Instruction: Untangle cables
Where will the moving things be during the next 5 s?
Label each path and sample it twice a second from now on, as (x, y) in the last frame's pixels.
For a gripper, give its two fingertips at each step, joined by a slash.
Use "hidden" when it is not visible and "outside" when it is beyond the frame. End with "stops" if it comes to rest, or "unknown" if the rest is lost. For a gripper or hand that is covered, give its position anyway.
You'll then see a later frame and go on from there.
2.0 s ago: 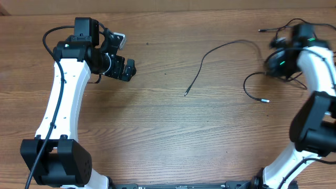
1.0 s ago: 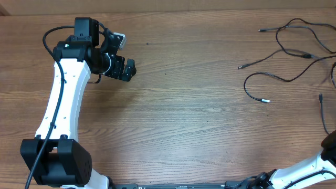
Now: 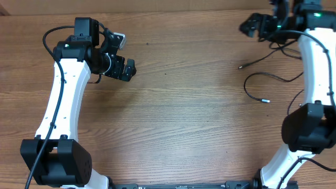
robot's right gripper: (240, 29)/(262, 33) (224, 31)/(245, 34) stops

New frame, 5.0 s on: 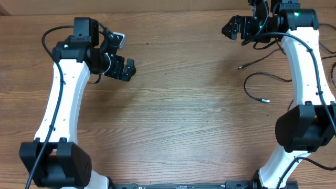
robot's left gripper: (111, 65)/(135, 71) (101, 56)/(129, 66) (89, 59)/(122, 72) (85, 46)/(121, 63) (87, 82)/(123, 94) (89, 101)/(122, 108) (90, 108)/(117, 109) stops
robot's right gripper: (224, 32)/(246, 34) (224, 32)/(246, 34) (224, 32)/(246, 34) (224, 32)/(246, 34) (224, 32)/(246, 34) (224, 32)/(246, 34) (224, 31)/(246, 34) (224, 31)/(246, 34) (224, 31)/(246, 34) (224, 32)/(246, 34) (235, 30)/(257, 34)

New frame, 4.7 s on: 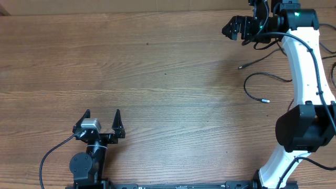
robot's right gripper: (225, 32)/(247, 34) (235, 30)/(257, 34) (233, 42)/(255, 47) (239, 48)/(264, 52) (223, 44)/(249, 36) (216, 78)/(242, 65) (228, 95)/(255, 83) (231, 105)/(257, 95) (243, 107)/(271, 103) (254, 103)/(281, 106) (253, 103)/(280, 106)

